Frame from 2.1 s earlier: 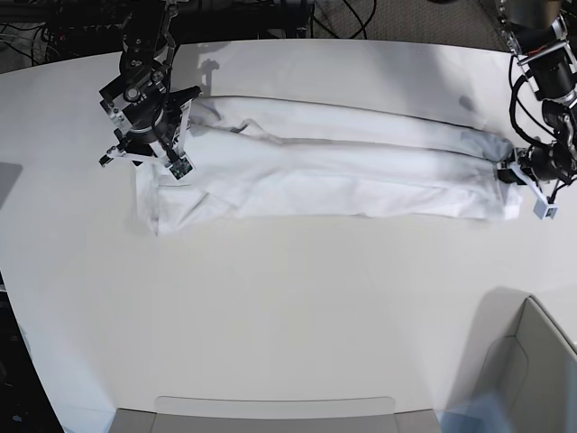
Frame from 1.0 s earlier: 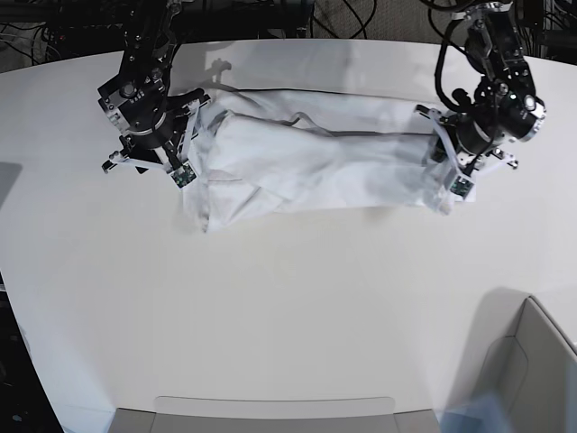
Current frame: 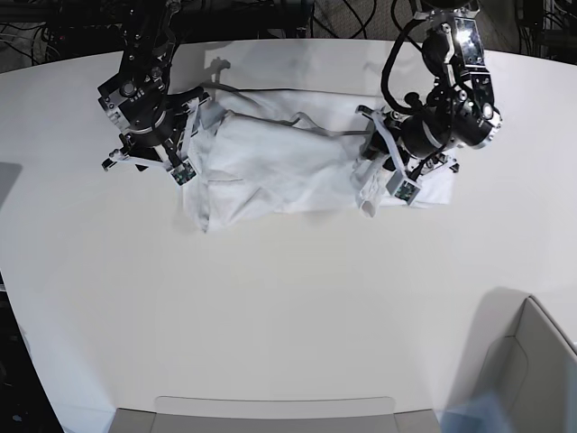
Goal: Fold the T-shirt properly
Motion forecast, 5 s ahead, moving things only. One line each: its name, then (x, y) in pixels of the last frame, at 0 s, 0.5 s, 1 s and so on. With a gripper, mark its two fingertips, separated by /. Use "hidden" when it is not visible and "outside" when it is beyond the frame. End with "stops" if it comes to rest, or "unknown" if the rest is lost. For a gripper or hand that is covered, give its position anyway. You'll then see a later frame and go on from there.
white T-shirt: (310, 154) (309, 154) (309, 154) (310, 154) (320, 157) (330, 159) (272, 186) (242, 214) (281, 226) (308, 234) (313, 241)
robot's left gripper: (376, 157)/(359, 145) (340, 162)/(333, 156) (389, 145)/(383, 142) (387, 141)/(387, 140) (387, 139)/(387, 139) (387, 135)/(387, 135) (389, 133)/(389, 132) (394, 127)/(394, 127) (395, 126)/(395, 126) (423, 202)/(423, 202) (362, 194)/(361, 194)
robot's right gripper: (175, 150)/(159, 159) (176, 150)/(160, 159) (192, 163)/(175, 171) (165, 149)/(143, 150) (221, 149)/(205, 150) (265, 154)/(250, 157) (231, 188)/(226, 188) (168, 225)/(162, 223) (267, 231)/(260, 231) (265, 207)/(258, 207) (253, 200)/(246, 200)

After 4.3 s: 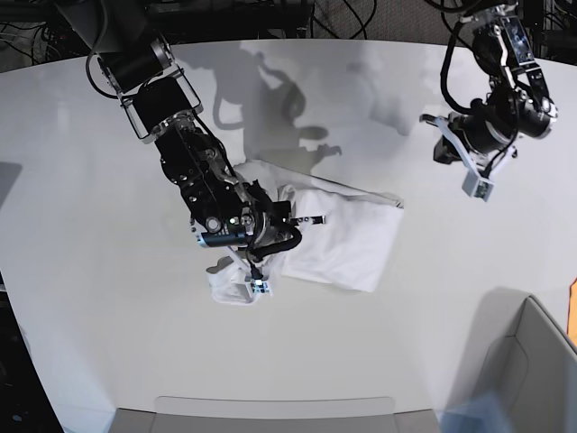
white T-shirt: (307, 231) (311, 238) (316, 245) (321, 252) (334, 256) (340, 259) (343, 259) (339, 258) (344, 239) (353, 221) (362, 213)
robot's left gripper: (424, 151)/(423, 151) (372, 200)/(372, 200) (348, 187)/(347, 187) (345, 184)/(345, 184) (351, 172)/(350, 172) (356, 150)/(356, 150) (366, 138)/(365, 138) (372, 178)/(372, 178) (370, 205)/(370, 205) (366, 205)/(366, 205) (369, 178)/(369, 177)
robot's right gripper: (279, 230)/(272, 230) (252, 193)/(246, 193) (269, 250)/(263, 249) (304, 268)/(298, 268) (322, 275)/(306, 276) (363, 276)/(348, 283) (392, 249)/(378, 260) (299, 287)/(297, 287) (327, 226)/(325, 226) (319, 285)/(317, 285) (305, 248)/(303, 249)

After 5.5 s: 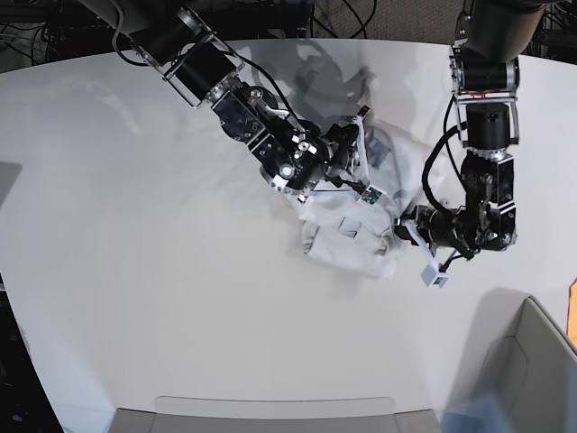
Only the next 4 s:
white T-shirt: (364, 196) (362, 194) (357, 194) (389, 213) (421, 232) stops
robot's left gripper: (390, 224)/(390, 224) (398, 232)/(398, 232) (348, 186)/(347, 186) (366, 216)/(366, 216) (415, 248)/(415, 248) (474, 222)/(474, 222) (468, 98)/(468, 98) (442, 3)/(441, 3) outside
robot's right gripper: (350, 159)/(349, 160) (255, 228)/(253, 228) (201, 185)/(199, 185) (190, 165)/(188, 165) (195, 171)/(193, 172) (214, 133)/(213, 133) (204, 56)/(203, 56) outside outside

